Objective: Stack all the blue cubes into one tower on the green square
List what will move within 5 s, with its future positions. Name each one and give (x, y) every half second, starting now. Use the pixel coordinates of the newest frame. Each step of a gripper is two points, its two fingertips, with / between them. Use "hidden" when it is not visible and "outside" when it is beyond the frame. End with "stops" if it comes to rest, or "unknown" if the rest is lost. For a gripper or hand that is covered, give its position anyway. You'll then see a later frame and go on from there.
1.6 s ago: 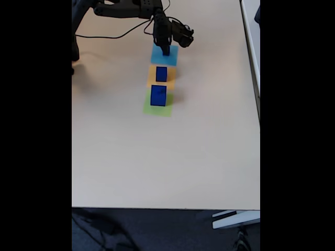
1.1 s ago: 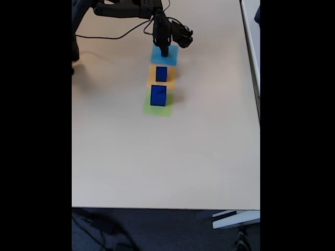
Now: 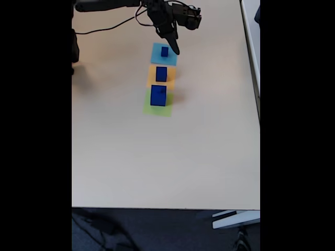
tiny blue cube: (162, 91) hidden hidden hidden (162, 91) (162, 91) (161, 91) (161, 91) (162, 85) (166, 69) (167, 48)
gripper: (178, 41)/(180, 55) (171, 66)/(172, 78) (165, 81)/(165, 92) (163, 84)/(163, 96) (160, 88)/(160, 99) (158, 90)/(158, 102) (159, 91)/(159, 99) (159, 91)/(159, 92) (161, 88)/(161, 89) (168, 65)/(168, 66) (169, 46)/(169, 47)

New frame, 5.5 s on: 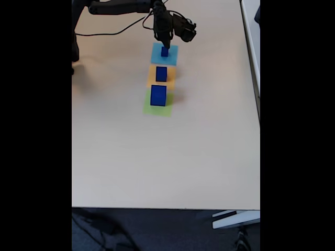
gripper: (170, 46)/(170, 47) (171, 45)/(171, 46) (167, 48)/(167, 49) (167, 48)/(167, 49) (167, 48)/(167, 49) (167, 48)/(167, 50) (167, 49)/(167, 53) (167, 49)/(167, 56) (167, 46)/(167, 54) (169, 40)/(169, 49) (172, 47)/(173, 59)

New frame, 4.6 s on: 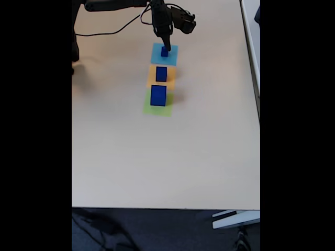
medium blue cube: (161, 74) (161, 74) (161, 74) (161, 74) (161, 74) (161, 74) (161, 74) (162, 73) (165, 68) (162, 71) (161, 77)
gripper: (170, 41)/(170, 50) (172, 47)/(173, 60) (170, 59)/(171, 72) (168, 63)/(168, 78) (167, 64)/(167, 79) (164, 67)/(163, 81) (162, 71)/(162, 80) (162, 71)/(162, 78) (165, 66)/(165, 73) (162, 69)/(163, 75) (163, 74)/(162, 81)

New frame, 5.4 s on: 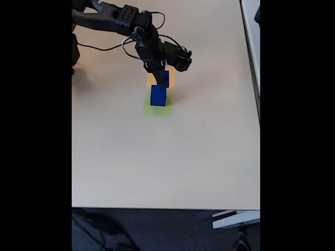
medium blue cube: (163, 79) (162, 83) (160, 84) (159, 86) stops
gripper: (164, 77)/(164, 84) (163, 80)/(163, 87) (160, 81)/(160, 88) (159, 82)/(159, 89) stops

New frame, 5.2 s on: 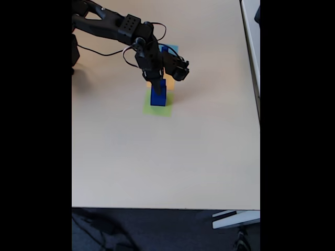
gripper: (160, 84)/(160, 91) (160, 84)/(160, 91) (160, 85)/(160, 92) (160, 85)/(160, 92) (160, 85)/(160, 92) (160, 85)/(160, 94) (160, 85)/(159, 97) (160, 85)/(159, 99) (160, 84)/(160, 98) (164, 77)/(164, 95) (168, 65)/(171, 83)

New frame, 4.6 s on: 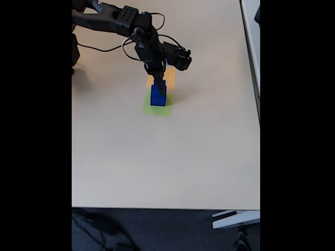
gripper: (164, 77)/(164, 95) (172, 58)/(176, 76) (184, 25)/(189, 41) (179, 26)/(183, 42) (169, 39)/(172, 54) (169, 43)/(172, 57) (168, 45)/(172, 58) (168, 46)/(171, 58) (168, 47)/(169, 54) (168, 49)/(170, 55) (168, 49)/(168, 50)

